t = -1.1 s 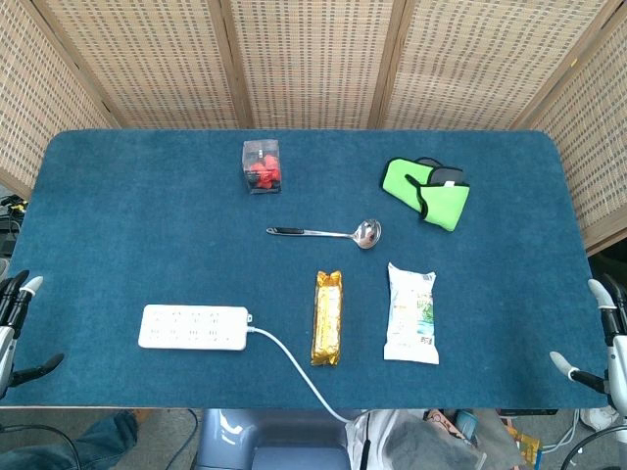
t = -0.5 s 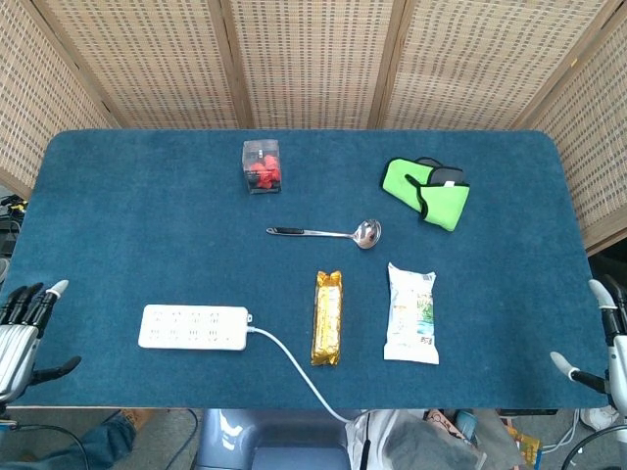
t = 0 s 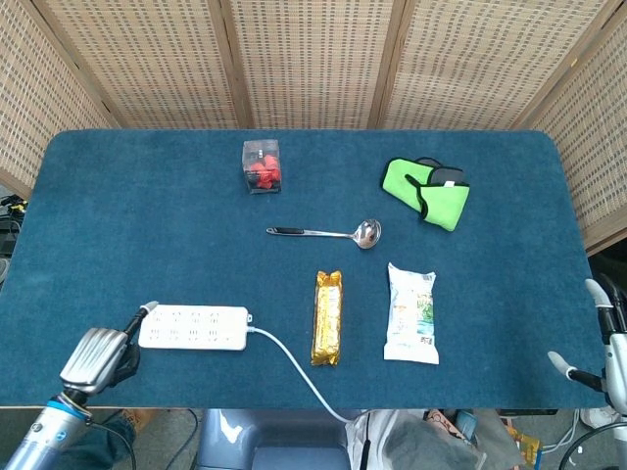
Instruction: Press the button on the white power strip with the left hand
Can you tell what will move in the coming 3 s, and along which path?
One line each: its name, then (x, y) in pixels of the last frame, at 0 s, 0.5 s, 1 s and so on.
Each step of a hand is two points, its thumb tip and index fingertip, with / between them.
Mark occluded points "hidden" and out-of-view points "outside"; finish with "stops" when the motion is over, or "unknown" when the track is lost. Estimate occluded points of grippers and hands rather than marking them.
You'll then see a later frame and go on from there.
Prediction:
left robot hand: (135, 347)/(156, 304) (181, 350)/(204, 322) (204, 349)/(225, 327) (207, 349)/(228, 326) (195, 337)/(217, 312) (136, 324)/(143, 277) (76, 330)/(60, 258)

